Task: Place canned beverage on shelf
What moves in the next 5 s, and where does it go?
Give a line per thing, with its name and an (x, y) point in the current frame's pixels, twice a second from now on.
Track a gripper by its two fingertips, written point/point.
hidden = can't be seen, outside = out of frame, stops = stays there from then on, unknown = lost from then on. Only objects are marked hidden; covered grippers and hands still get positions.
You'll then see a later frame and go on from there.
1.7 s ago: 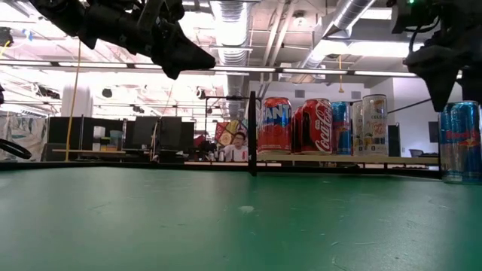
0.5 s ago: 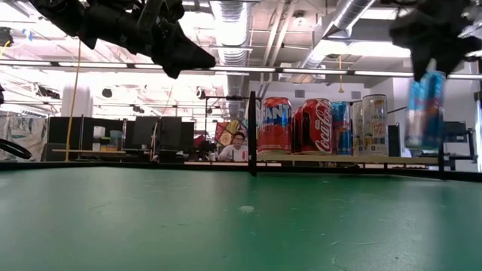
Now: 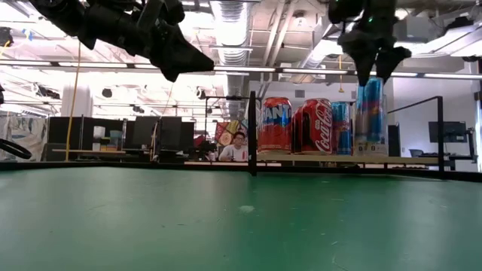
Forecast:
blue Red Bull can: (369, 110) (359, 118) (352, 124) stops
robot's left gripper: (214, 68)/(214, 66) (211, 76)/(210, 74) (211, 76)/(210, 74) (211, 76)/(210, 74) (211, 76)/(211, 74) (211, 76)/(211, 74) (208, 82)/(208, 81) (198, 99)/(198, 98) stops
robot's right gripper: (365, 86)/(380, 89) (349, 103)/(363, 105) (343, 103)/(357, 106) (343, 103)/(358, 106) (344, 104)/(358, 106) (341, 103)/(361, 106) (339, 65)/(356, 73) (362, 14)/(375, 35) outside outside outside

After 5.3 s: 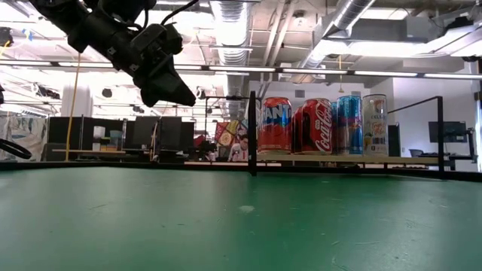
white Celsius can: hidden hidden hidden hidden hidden hidden hidden (404, 83) (369, 109) (348, 131) (338, 134)
robot's left gripper: (195, 103)/(196, 101) (196, 103)/(196, 100) (195, 103)/(196, 100) (195, 103)/(196, 100) (195, 103)/(195, 100) (194, 104)/(195, 101) (195, 103)/(196, 100) (194, 103)/(195, 101) (193, 105)/(193, 103) (206, 87)/(207, 85) (206, 87)/(207, 85)
robot's right gripper: outside outside outside outside outside outside outside (401, 39)/(403, 50) (367, 73)/(367, 78) (355, 97)/(352, 100) (351, 98)/(348, 97)

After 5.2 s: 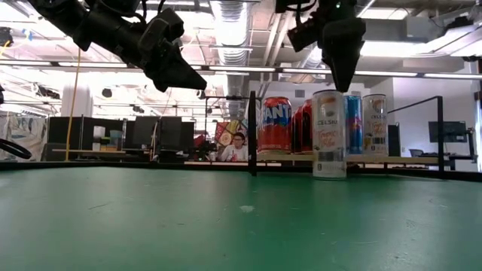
robot's right gripper: (350, 94)/(346, 93) (363, 58)/(360, 71) (353, 42)/(372, 65) (326, 64)/(348, 81) (310, 86)/(337, 96) (307, 81)/(335, 89) (310, 79)/(339, 86) (307, 96)/(337, 99) (312, 79)/(339, 85) (324, 94)/(351, 101) (321, 96)/(348, 104)

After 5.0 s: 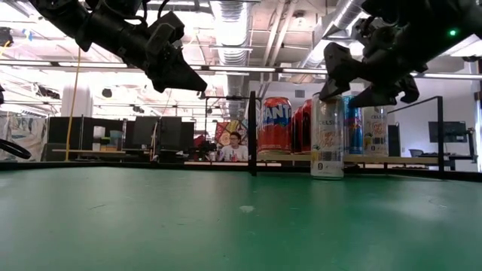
white Celsius can: (328, 135) (322, 136) (322, 136) (328, 136) (392, 111) (402, 116) (405, 118) (401, 120) (397, 121) (392, 121) (387, 122)
robot's right gripper: (321, 96)/(348, 104) (307, 95)/(334, 102) (305, 101)/(331, 108) (310, 102)/(330, 107) (370, 75)/(386, 82) (387, 76)/(405, 79) (389, 86)/(409, 88) (380, 92)/(400, 92) (373, 94)/(393, 95) (369, 100)/(393, 99) (363, 99)/(391, 100)

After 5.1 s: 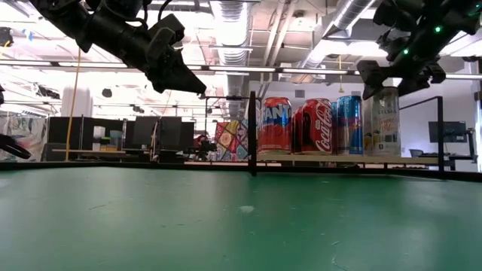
robot's left gripper: (205, 90)/(206, 89) (205, 90)/(205, 89) (204, 92)/(205, 91) (204, 92)/(205, 91) (204, 92)/(205, 91) (204, 92)/(205, 91) (200, 73)/(200, 71) (166, 28)/(165, 25) (145, 59)/(144, 56) (140, 90)/(140, 87) (134, 110)/(133, 108)
robot's right gripper: (363, 98)/(391, 98) (350, 64)/(374, 69) (353, 78)/(360, 80) (365, 91)/(366, 91) (374, 96)/(375, 96) (375, 97)/(375, 97) (362, 60)/(362, 60) (348, 8)/(348, 8) (361, 64)/(360, 65) (362, 104)/(361, 104) (371, 130)/(371, 130)

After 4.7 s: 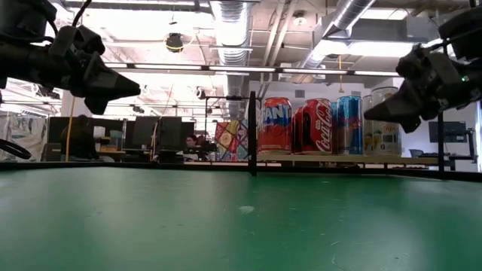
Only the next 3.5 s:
robot's left gripper: (140, 91)/(139, 88) (129, 122)/(128, 120) (128, 124)/(127, 122) (125, 88)/(123, 86) (125, 80)/(122, 78) stops
robot's right gripper: (365, 115)/(365, 115) (372, 132)/(372, 132) stops

